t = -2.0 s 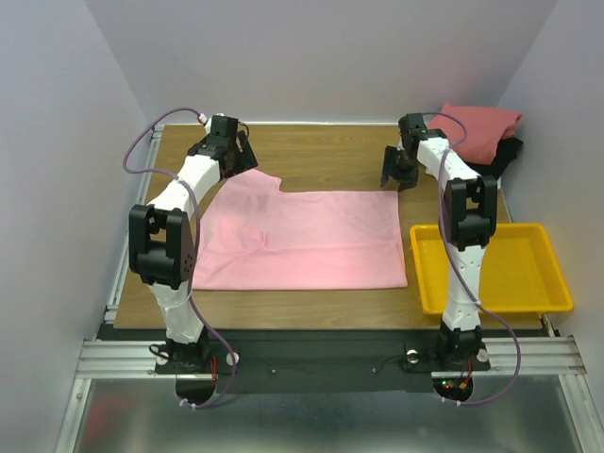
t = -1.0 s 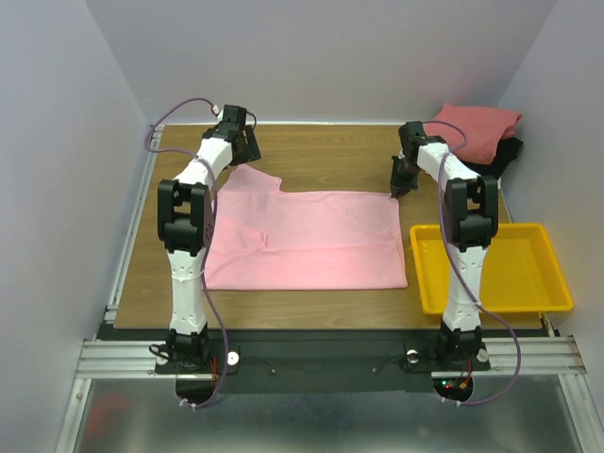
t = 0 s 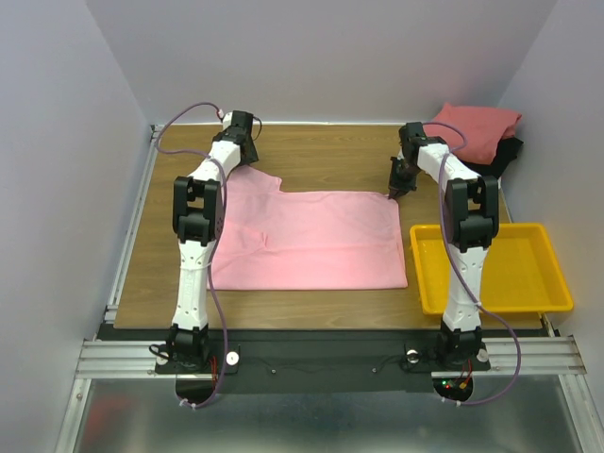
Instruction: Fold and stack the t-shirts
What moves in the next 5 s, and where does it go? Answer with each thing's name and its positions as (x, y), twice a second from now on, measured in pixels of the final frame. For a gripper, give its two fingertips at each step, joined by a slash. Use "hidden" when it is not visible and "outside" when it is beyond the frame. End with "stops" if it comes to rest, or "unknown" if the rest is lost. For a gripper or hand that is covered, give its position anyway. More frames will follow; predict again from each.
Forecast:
light pink t-shirt: (297, 238) (297, 238) (297, 237) (296, 238) (294, 243) (295, 249) (296, 254) stops
robot's left gripper: (230, 167)/(247, 162) (237, 165)/(237, 165) (238, 164)/(238, 164) (234, 160)/(234, 160) (227, 175)/(227, 175) (215, 198)/(215, 198) (211, 217)/(211, 217) (210, 232)/(210, 232) (201, 244)/(214, 235) (222, 226)/(237, 217) (250, 260)/(267, 254)
robot's right gripper: (391, 198)/(391, 198) (390, 198)/(390, 198) (390, 196)/(390, 196) (394, 197)/(394, 197) (397, 210)/(397, 210) (400, 219)/(400, 219) (401, 228)/(401, 228) (402, 232)/(402, 232) (402, 234)/(416, 237) (393, 226)/(407, 228) (389, 232)/(403, 235)

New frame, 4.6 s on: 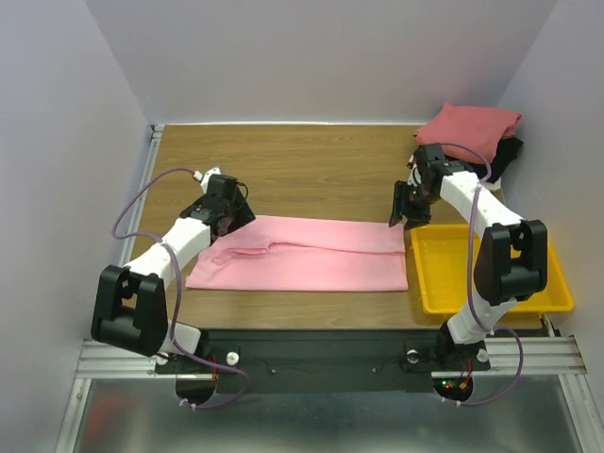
light pink t-shirt: (297, 255) (297, 255) (297, 255) (297, 254) (302, 247) (303, 240) (304, 238) (309, 231) (310, 221) (310, 217) (312, 216)
robot's left gripper: (234, 224)/(250, 216) (252, 263)/(269, 257) (245, 249)/(266, 239) (234, 259)/(257, 248) (235, 234)/(258, 227) (241, 203)/(264, 198) (235, 229)/(257, 219) (236, 215)/(258, 207) (248, 189)/(270, 184) (263, 178)/(284, 175) (259, 174)/(281, 170)
robot's right gripper: (390, 225)/(404, 228) (389, 231)/(402, 234) (386, 233)/(400, 236) (384, 254)/(398, 256) (380, 261)/(394, 262) (370, 251)/(385, 251) (369, 242)/(384, 241) (368, 255)/(383, 254) (346, 264)/(361, 261) (330, 260)/(345, 255) (341, 239)/(359, 234)

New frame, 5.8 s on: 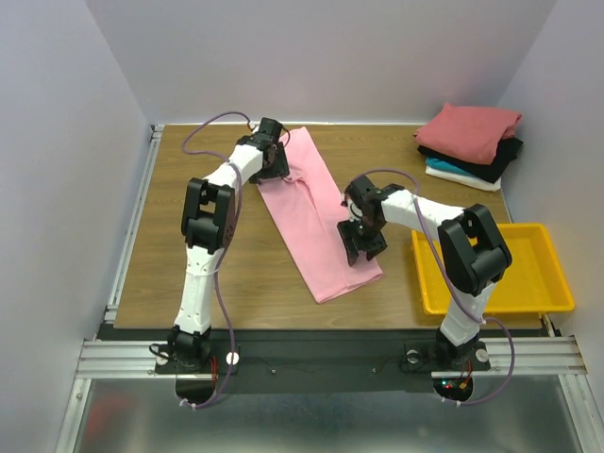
light pink t-shirt: (316, 217) (312, 210) stops
robot's left gripper: (260, 182)/(282, 177) (265, 170)/(286, 166) (265, 160)/(287, 156) (271, 176)/(298, 174) (276, 248)/(302, 247) (280, 252)/(307, 251) (279, 267)/(306, 266) (286, 282)/(309, 282) (282, 285)/(302, 285) (288, 287)/(295, 287) (294, 287)/(294, 287)
robot's right gripper: (349, 264)/(366, 259) (327, 262)/(342, 258) (324, 259)/(340, 254) (359, 263)/(375, 261) (356, 269)/(368, 268) (361, 279)/(366, 279) (358, 277)/(359, 277) stops

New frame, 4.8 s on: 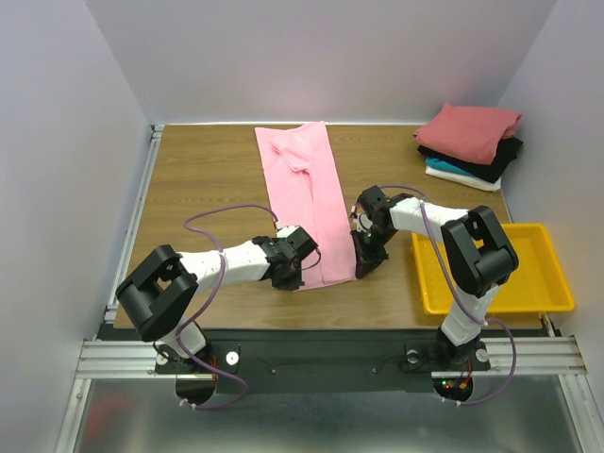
light pink t-shirt: (311, 207) (310, 205) (306, 193) (304, 185) (304, 178) (303, 171) stops
robot's left gripper: (293, 287)/(293, 287) (295, 285)/(295, 285) (289, 252)/(289, 252) (281, 220)/(281, 220) (273, 196)/(273, 196) (275, 184)/(275, 184) (271, 180)/(271, 180) (249, 173)/(271, 161) (263, 183)/(289, 175) (262, 221)/(287, 214) (266, 223)/(286, 217)
robot's right gripper: (357, 276)/(357, 276) (354, 268)/(354, 268) (344, 237)/(344, 237) (335, 209)/(335, 209) (334, 185)/(334, 185) (333, 173)/(333, 173) (332, 166)/(332, 166) (323, 159)/(343, 163) (345, 172)/(365, 177) (341, 200)/(359, 204) (335, 203)/(351, 206)

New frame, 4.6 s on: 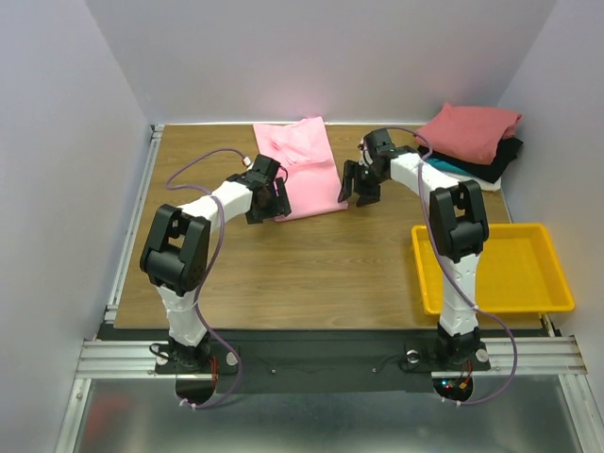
light pink t-shirt: (301, 169) (301, 169) (301, 169) (301, 169) (301, 169) (301, 171) (310, 185) (320, 213) (323, 241) (327, 256) (330, 269)
robot's left gripper: (263, 220)/(286, 214) (268, 224)/(287, 220) (269, 223)/(286, 219) (270, 221)/(286, 216) (271, 220)/(282, 217) (278, 219)/(278, 219) (283, 233)/(283, 233) (295, 257)/(295, 257) (300, 276)/(300, 276) (305, 302)/(305, 302) (303, 293)/(303, 293)
robot's right gripper: (339, 201)/(356, 205) (337, 206)/(351, 209) (337, 206)/(349, 208) (336, 205)/(348, 207) (338, 206)/(345, 207) (339, 209)/(339, 209) (346, 225)/(346, 225) (361, 242)/(361, 242) (371, 255)/(371, 255) (372, 256)/(372, 256) (361, 242)/(361, 242)

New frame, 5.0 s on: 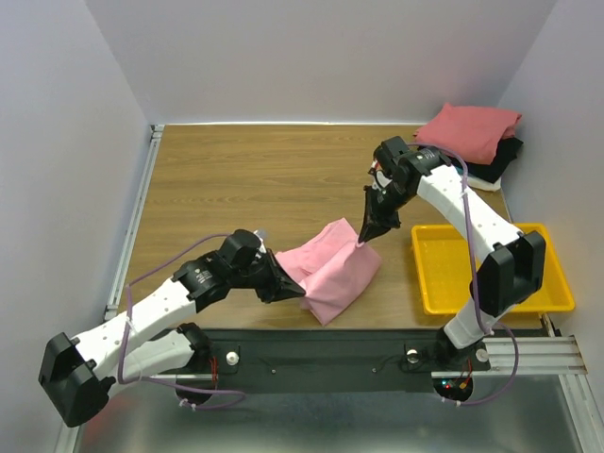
light pink t-shirt: (330, 269) (327, 263) (325, 256) (323, 252) (323, 252) (324, 252) (328, 250) (332, 244) stops
robot's left gripper: (304, 292)/(304, 292) (294, 277)/(294, 277) (266, 244)/(286, 224) (255, 227)/(280, 211) (278, 245)/(306, 235) (297, 248)/(324, 240) (300, 251)/(326, 243) (307, 216)/(334, 212) (287, 228)/(316, 224) (285, 252)/(313, 247) (294, 255)/(321, 250)
robot's right gripper: (360, 241)/(360, 241) (351, 230)/(351, 230) (335, 201)/(352, 205) (347, 190)/(369, 194) (355, 231)/(376, 234) (367, 246)/(389, 248) (371, 251)/(394, 252) (360, 230)/(384, 233) (363, 222)/(382, 229) (360, 228)/(378, 236) (341, 233)/(358, 237)

